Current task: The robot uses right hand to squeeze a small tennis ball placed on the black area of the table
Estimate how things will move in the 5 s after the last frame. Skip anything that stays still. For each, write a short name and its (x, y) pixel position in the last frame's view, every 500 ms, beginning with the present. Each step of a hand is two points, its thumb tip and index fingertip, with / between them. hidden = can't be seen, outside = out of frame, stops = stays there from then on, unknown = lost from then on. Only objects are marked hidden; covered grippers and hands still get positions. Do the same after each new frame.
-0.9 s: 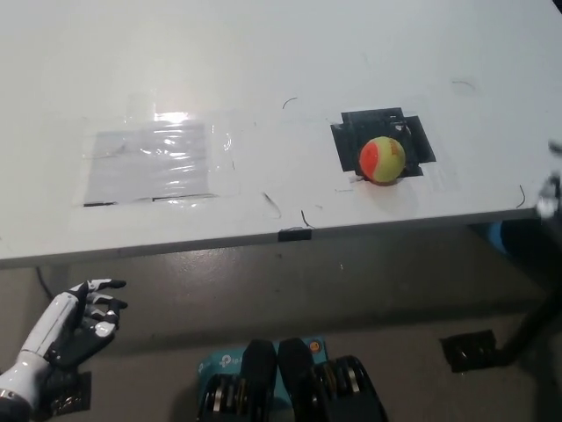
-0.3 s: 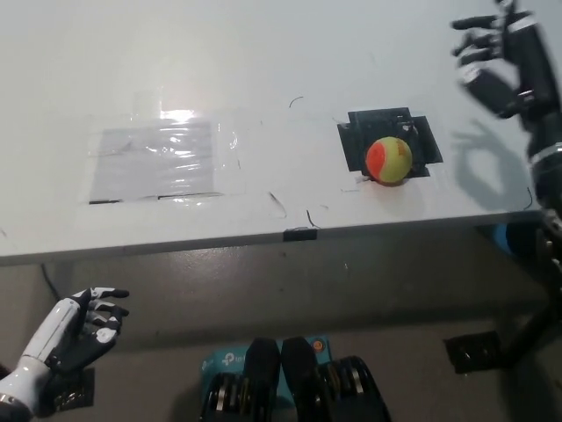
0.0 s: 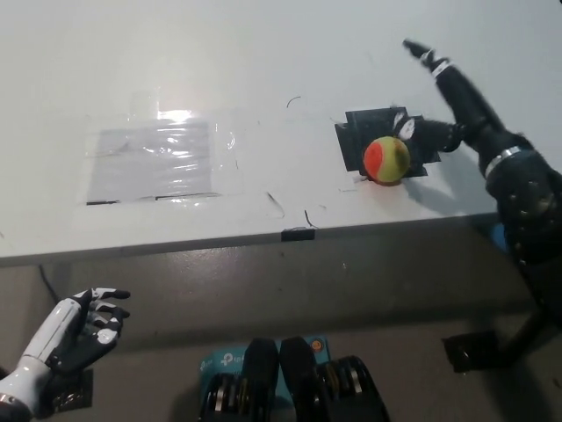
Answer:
yellow and orange tennis ball: (385, 160) (385, 160) (367, 162) (373, 161) (402, 115) (445, 55) (448, 63) (437, 84) (412, 103) (409, 123) (407, 135)
left robot hand: (119, 309)/(130, 295) (119, 309)/(132, 295) (122, 302)/(134, 288) (123, 301)/(136, 287) (124, 300)/(135, 287) (128, 295)/(133, 286) stops
right robot hand: (394, 111)/(404, 41) (378, 179)/(397, 126) (361, 186)/(372, 134) (366, 184)/(382, 136) (394, 141)/(404, 85) (429, 81)/(444, 20) (430, 88)/(448, 26) (421, 109)/(434, 46) (407, 129)/(404, 71) (414, 146)/(402, 95) (419, 157)/(397, 105)

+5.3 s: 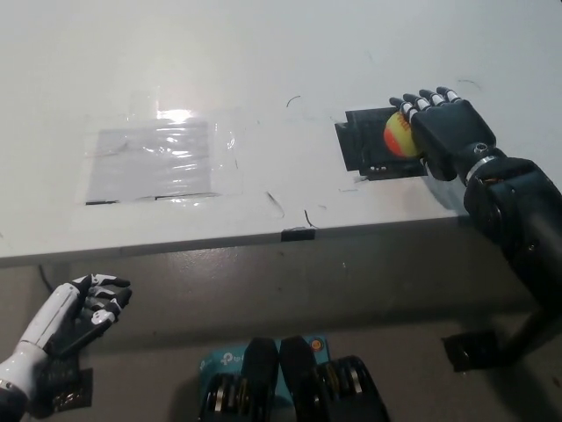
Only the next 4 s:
yellow and orange tennis ball: (407, 134) (396, 156) (388, 172) (390, 170) (395, 171) stops
left robot hand: (129, 290)/(130, 284) (129, 288)/(129, 280) (130, 285)/(130, 277) (130, 284)/(130, 275) (128, 283)/(129, 276) (125, 286)/(126, 281) (123, 292)/(124, 290) stops
right robot hand: (421, 158)/(390, 100) (411, 179)/(377, 125) (399, 191)/(363, 142) (400, 190)/(366, 139) (416, 203)/(381, 134) (419, 202)/(394, 125) (462, 170)/(450, 140) (512, 210)/(505, 200) (537, 267)/(539, 258)

